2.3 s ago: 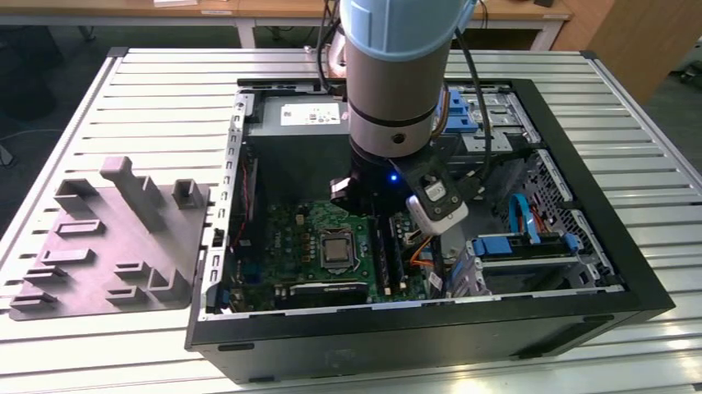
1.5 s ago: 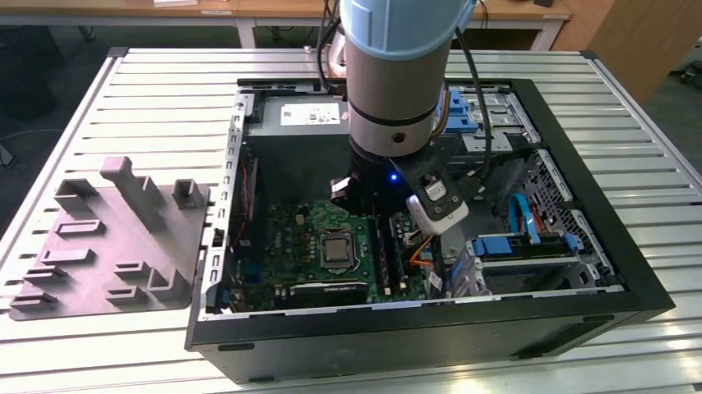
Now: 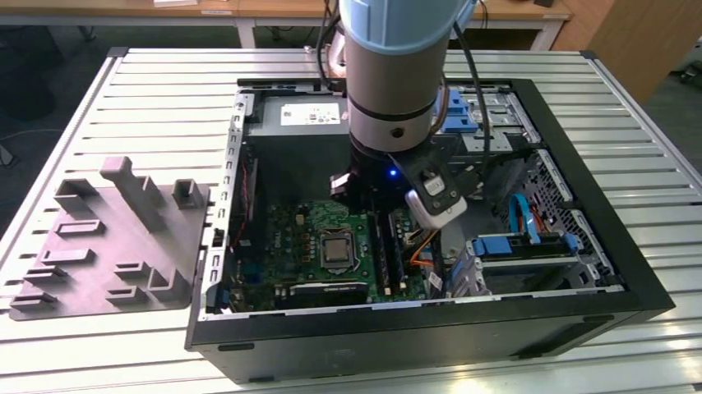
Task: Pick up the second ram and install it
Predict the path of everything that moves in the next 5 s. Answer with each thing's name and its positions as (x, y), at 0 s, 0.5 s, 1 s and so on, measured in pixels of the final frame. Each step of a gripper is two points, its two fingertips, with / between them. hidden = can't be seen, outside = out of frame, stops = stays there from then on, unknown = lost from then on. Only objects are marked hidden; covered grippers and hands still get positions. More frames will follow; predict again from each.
gripper: (385, 225)/(385, 225) (384, 220)/(384, 220) (384, 217)/(383, 217) (383, 214)/(383, 214) (383, 212)/(383, 212) stops

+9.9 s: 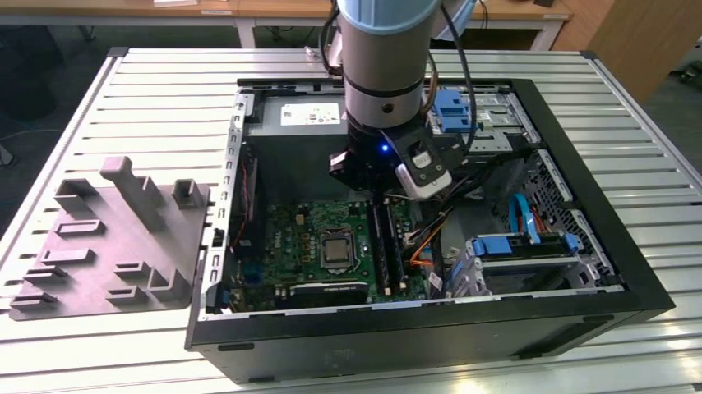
gripper: (381, 205)/(381, 205) (381, 207)/(381, 207) (382, 213)/(382, 213) (384, 220)/(383, 220) (385, 228)/(385, 228) (386, 235)/(386, 235) (387, 243)/(387, 243) (388, 247)/(388, 247) stops

